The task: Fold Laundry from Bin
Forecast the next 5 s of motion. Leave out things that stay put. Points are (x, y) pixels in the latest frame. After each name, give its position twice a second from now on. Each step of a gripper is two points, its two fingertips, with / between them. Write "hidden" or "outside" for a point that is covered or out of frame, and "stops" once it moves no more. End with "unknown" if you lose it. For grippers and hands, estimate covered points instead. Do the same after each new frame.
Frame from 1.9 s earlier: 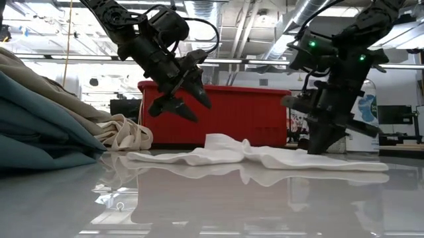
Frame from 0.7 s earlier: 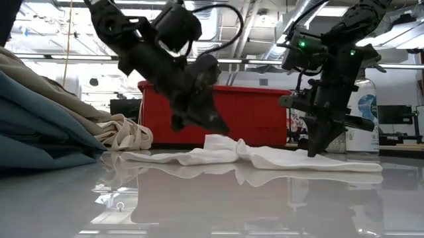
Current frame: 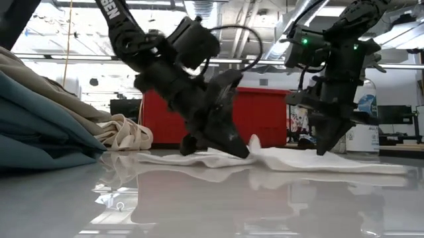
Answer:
white towel: (269, 158) (309, 157) (311, 157) (314, 157) (318, 152) (309, 149) (298, 149) (297, 151) stops
robot's left gripper: (242, 163)/(242, 163) (266, 110)/(266, 110) (243, 142)/(243, 142) (240, 159)/(240, 159) (244, 169)/(244, 169) (248, 164)/(248, 164) (249, 163)/(249, 163) stops
robot's right gripper: (318, 156)/(319, 156) (331, 145)/(331, 145) (329, 142)/(329, 142) (329, 142)/(329, 142) (305, 121)/(305, 122) (285, 103)/(285, 103) (256, 109)/(256, 110) (242, 93)/(248, 98) (288, 105)/(300, 108) (305, 150)/(317, 150) (305, 162)/(316, 162)

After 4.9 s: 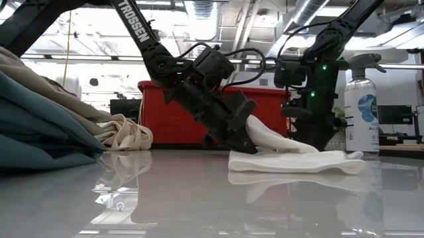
white towel: (295, 153) (300, 150) (306, 147) (306, 142) (306, 137) (305, 131) (304, 125) (304, 122) (307, 135) (309, 147) (311, 157)
robot's left gripper: (251, 161)/(251, 161) (252, 161)/(252, 161) (252, 160)/(252, 160) (254, 160)/(254, 160) (262, 145)/(265, 141) (248, 129)/(250, 127) (235, 109)/(236, 109) (243, 109)/(243, 109) (247, 107)/(247, 107) (246, 109)/(246, 109) (238, 70)/(238, 70)
robot's right gripper: (303, 157)/(314, 158) (306, 151)/(307, 151) (287, 121)/(287, 121) (285, 100)/(286, 100) (287, 95)/(288, 95) (288, 93)/(289, 94) (275, 76)/(275, 76) (284, 59)/(284, 59) (281, 50)/(279, 55) (285, 40)/(278, 64) (292, 113)/(308, 123)

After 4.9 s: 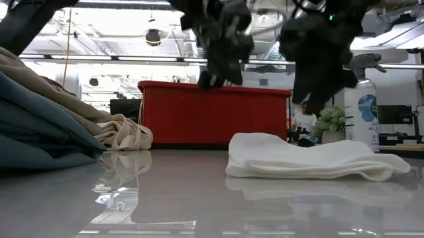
robot's left gripper: (241, 84)/(241, 84) (219, 34)/(219, 33) (189, 73)/(192, 64) (241, 113)/(244, 110) (239, 139)/(241, 139) (242, 148)/(244, 149) (259, 131)/(261, 128) (259, 145)/(261, 144) (243, 163)/(245, 163) (243, 184)/(246, 184) (239, 184)/(241, 184)
robot's right gripper: (292, 102)/(305, 113) (293, 135)/(311, 142) (291, 135)/(307, 140) (301, 140)/(317, 142) (306, 142)/(322, 142) (301, 136)/(319, 142) (285, 139)/(304, 149) (285, 145)/(303, 154) (281, 165)/(292, 169) (287, 165)/(288, 166) (288, 152)/(289, 152)

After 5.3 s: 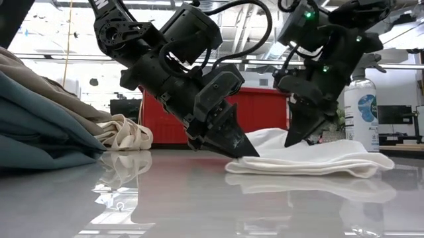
white towel: (307, 155) (298, 153) (290, 151) (290, 152) (292, 152) (283, 151) (268, 147) (270, 148) (272, 149) (275, 152) (274, 152)
robot's left gripper: (239, 184)/(241, 184) (237, 184)/(240, 183) (235, 185)/(236, 184) (253, 119)/(256, 115) (238, 140)/(238, 140) (218, 173)/(218, 173) (199, 156)/(199, 156) (258, 73)/(258, 73) (234, 163)/(234, 163) (214, 173)/(214, 173) (183, 151)/(183, 151)
robot's right gripper: (286, 148)/(287, 148) (287, 137)/(287, 137) (290, 122)/(290, 122) (298, 131)/(298, 131) (297, 131)/(298, 131) (293, 130)/(293, 130) (299, 132)/(300, 133) (300, 133)/(301, 133) (300, 132)/(300, 133) (303, 141)/(304, 141) (308, 161)/(309, 161)

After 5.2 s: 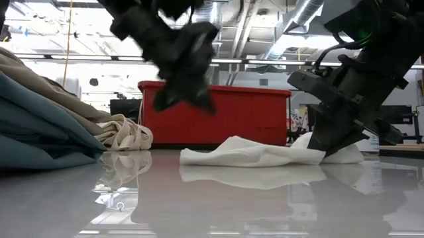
white towel: (273, 152) (268, 152) (263, 151) (258, 143) (270, 153) (270, 153) (270, 153) (268, 152) (259, 145) (252, 141) (244, 141)
robot's left gripper: (210, 117)/(210, 117) (241, 140)/(241, 140) (240, 172)/(240, 172) (239, 175)/(239, 175) (247, 148)/(247, 148) (248, 133)/(248, 133) (249, 137)/(249, 137) (244, 159)/(244, 159) (240, 163)/(240, 163) (241, 161)/(241, 161) (245, 157)/(245, 157)
robot's right gripper: (307, 160)/(308, 161) (301, 158)/(302, 159) (294, 150)/(295, 150) (276, 118)/(277, 118) (300, 130)/(301, 130) (301, 130)/(302, 130) (301, 130)/(301, 130) (298, 129)/(299, 129) (265, 102)/(265, 103) (272, 109)/(272, 109) (257, 150)/(257, 149)

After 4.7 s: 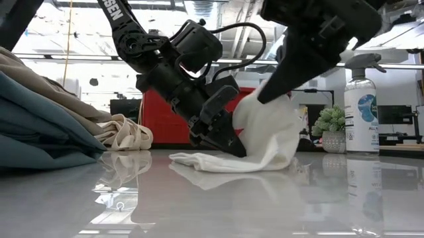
white towel: (250, 139) (240, 143) (229, 143) (216, 144) (211, 145) (211, 144) (211, 144) (210, 144) (210, 144) (203, 142) (200, 143)
robot's left gripper: (241, 161)/(241, 161) (245, 157)/(245, 157) (244, 158)/(244, 158) (221, 130)/(222, 130) (211, 110)/(211, 109) (175, 88)/(175, 88) (175, 131)/(175, 131) (174, 134)/(174, 134) (172, 148)/(172, 148) (179, 148)/(179, 148) (171, 153)/(171, 153)
robot's right gripper: (261, 100)/(261, 100) (247, 155)/(247, 154) (224, 139)/(224, 139) (223, 140)/(223, 138) (218, 139)/(222, 137) (238, 105)/(243, 107) (233, 113)/(244, 121) (231, 111)/(245, 122) (237, 129)/(238, 130) (217, 119)/(217, 119) (215, 111)/(215, 111)

